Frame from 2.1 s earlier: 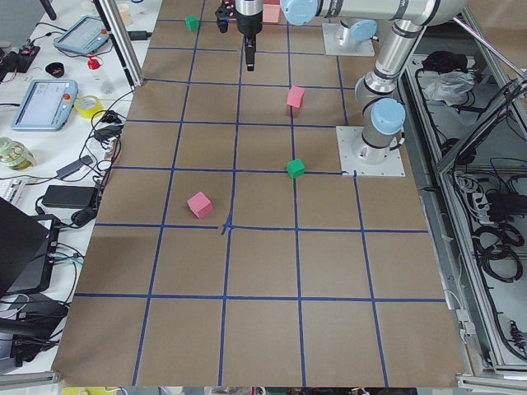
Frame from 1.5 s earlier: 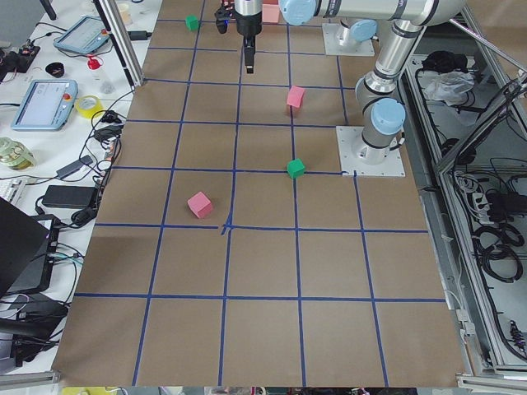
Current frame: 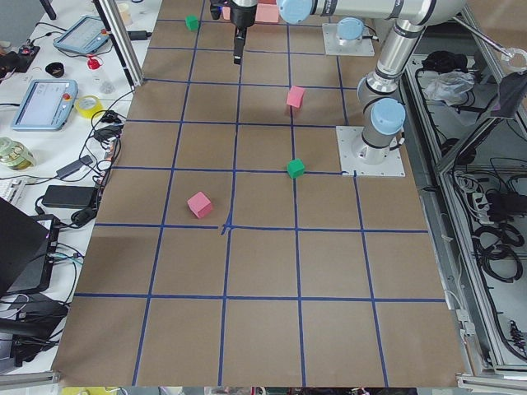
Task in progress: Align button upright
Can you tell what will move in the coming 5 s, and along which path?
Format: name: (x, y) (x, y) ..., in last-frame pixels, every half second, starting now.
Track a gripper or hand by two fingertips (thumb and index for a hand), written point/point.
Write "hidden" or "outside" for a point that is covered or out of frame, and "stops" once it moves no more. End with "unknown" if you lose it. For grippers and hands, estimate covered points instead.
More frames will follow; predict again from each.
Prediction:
hand on the right: outside outside outside outside outside outside outside outside (521, 8)/(521, 16) (519, 14)/(520, 21) (515, 18)/(517, 26)
robot's left gripper: (238, 65)/(240, 49) (238, 65)/(240, 49) (239, 65)/(240, 49) (240, 66)/(242, 49) (250, 68)/(252, 51) (247, 67)/(248, 50) stops
robot's right gripper: outside outside outside outside outside (246, 1)/outside (246, 5)/outside (246, 8)/outside (247, 9)/(250, 0) stops

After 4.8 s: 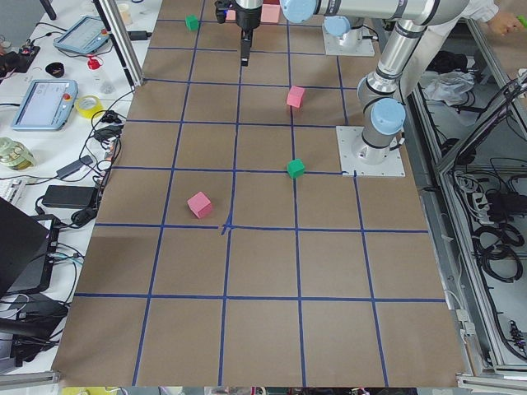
robot's right gripper: (249, 12)/(252, 4) (250, 12)/(252, 5) (250, 11)/(251, 7) (249, 8)/(250, 4) outside outside outside (236, 30)/(237, 25) (237, 61)/(237, 56) (239, 78)/(239, 73) (239, 87)/(239, 82)

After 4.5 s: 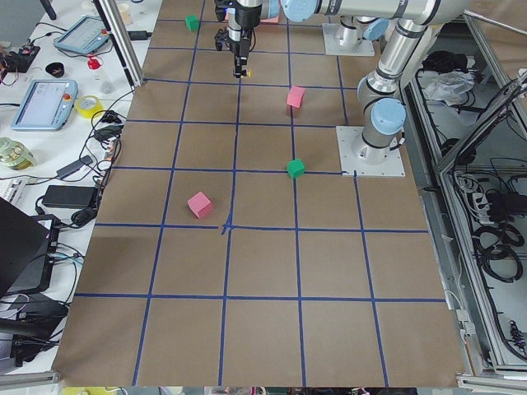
yellow-capped push button: (242, 74) (243, 78) (243, 83) stops
hand on the right: outside outside outside outside outside (520, 7)/(520, 15) (524, 15)/(524, 24) (525, 19)/(525, 28) (524, 20)/(525, 29) (523, 21)/(525, 30) outside
robot's left gripper: (244, 66)/(245, 49) (243, 66)/(245, 49) (243, 66)/(244, 49) (240, 65)/(241, 48) (238, 67)/(239, 50) (237, 67)/(239, 50) (234, 66)/(236, 49) (230, 66)/(232, 49) (230, 79)/(232, 62) (231, 75)/(234, 60) (237, 76)/(237, 62)
robot's right gripper: (239, 79)/(239, 74) (239, 88)/(239, 82) (241, 89)/(241, 84) (242, 90)/(241, 84) (242, 90)/(242, 84) (242, 90)/(242, 82) (240, 75)/(239, 63) (243, 29)/(243, 17) (254, 3)/outside stops

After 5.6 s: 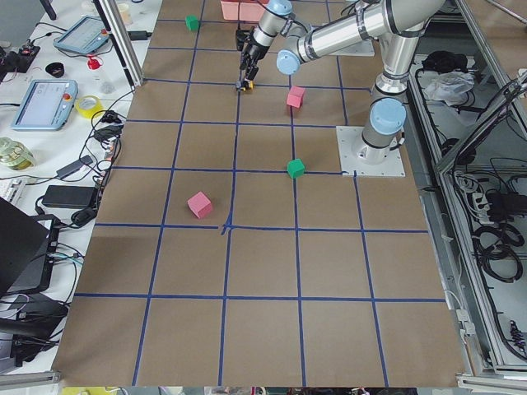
yellow-capped push button: (245, 86) (245, 86) (245, 86) (245, 86) (245, 86) (245, 86) (241, 83) (237, 80) (233, 77) hidden hidden
hand on the right: outside outside outside outside outside (525, 12)/(525, 21) (525, 17)/(525, 26) (525, 23)/(524, 32) (525, 29)/(524, 37) (491, 15)/(490, 23) (463, 2)/(462, 10)
robot's left gripper: (243, 84)/(241, 71) (245, 84)/(244, 70) (246, 87)/(244, 75) (248, 88)/(246, 77) (247, 89)/(246, 79) (247, 90)/(246, 82) (246, 88)/(246, 83) (237, 84)/(237, 79) (236, 81)/(234, 76) (245, 69)/(240, 65) (239, 66)/(233, 63)

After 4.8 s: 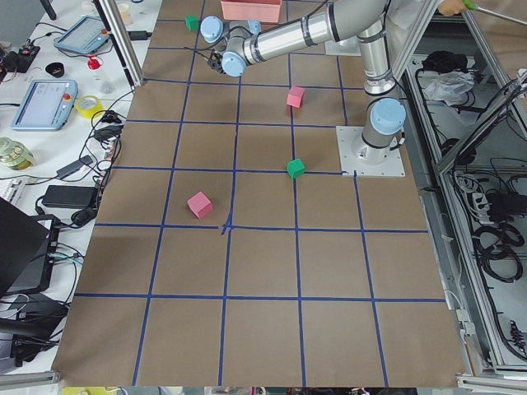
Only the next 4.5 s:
hand on the right: (463, 2)/(462, 10) outside outside outside outside outside outside outside outside (495, 19)/(494, 28)
robot's left gripper: (242, 68)/(237, 64) (239, 66)/(233, 63) (245, 72)/(239, 69) (245, 76)/(239, 73) (247, 78)/(237, 73) (240, 74)/(225, 63) (233, 70)/(219, 56) (240, 62)/(231, 43) (241, 58)/(241, 40) (241, 61)/(241, 45)

